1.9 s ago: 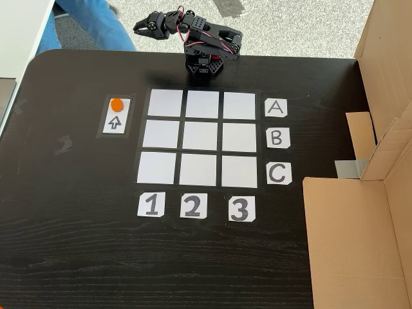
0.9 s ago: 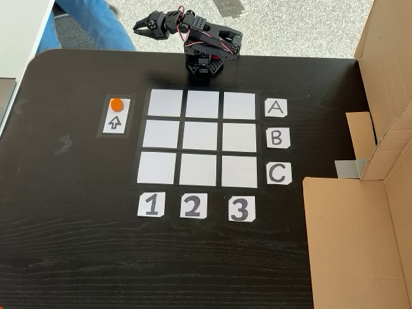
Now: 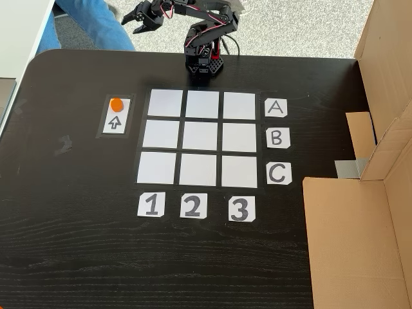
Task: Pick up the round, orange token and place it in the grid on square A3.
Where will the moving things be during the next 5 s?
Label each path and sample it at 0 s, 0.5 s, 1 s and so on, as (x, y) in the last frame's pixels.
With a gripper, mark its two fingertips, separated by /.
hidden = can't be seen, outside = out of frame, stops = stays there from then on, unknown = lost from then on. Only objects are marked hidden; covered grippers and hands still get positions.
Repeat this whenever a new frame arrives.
gripper: (132, 33)/(123, 27) (109, 18)/(91, 10) (105, 37)/(88, 39) (105, 57)/(91, 66) (113, 77)/(101, 89) (118, 87)/(107, 103) (120, 93)/(112, 109) (117, 97)/(111, 114) (114, 101)/(112, 110) (114, 102)/(112, 108) (111, 90)/(99, 117)

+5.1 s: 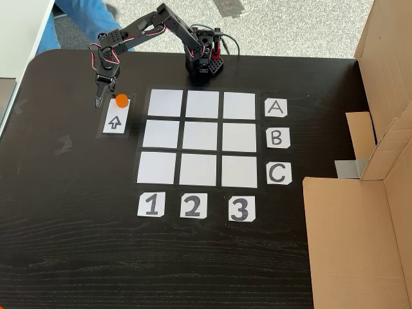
round orange token: (122, 100) (122, 100) (121, 100) (121, 99) (120, 97) (120, 89) (138, 86) (168, 94) (203, 94) (223, 94) (229, 96)
gripper: (111, 88)/(98, 114) (120, 85)/(109, 110) (125, 90)/(118, 115) (124, 95)/(120, 108) (123, 96)/(122, 102) (117, 87)/(116, 93) (136, 85)/(138, 90) (169, 94)/(175, 98) (200, 95)/(208, 97) (218, 96)/(227, 95) (224, 99)/(233, 97)

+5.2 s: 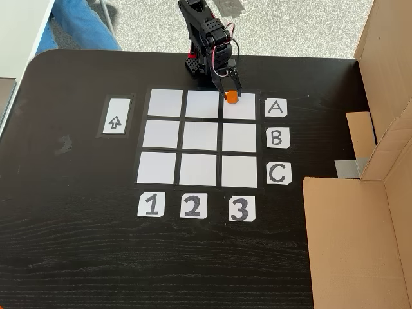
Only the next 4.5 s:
round orange token: (232, 97) (236, 101) (239, 104) stops
gripper: (227, 99)/(236, 98) (229, 102)/(244, 99) (224, 100)/(255, 96) (211, 90)/(238, 82) (151, 58)/(155, 49) (127, 27)/(127, 27) (134, 33)/(134, 32) (135, 36)/(135, 36) stops

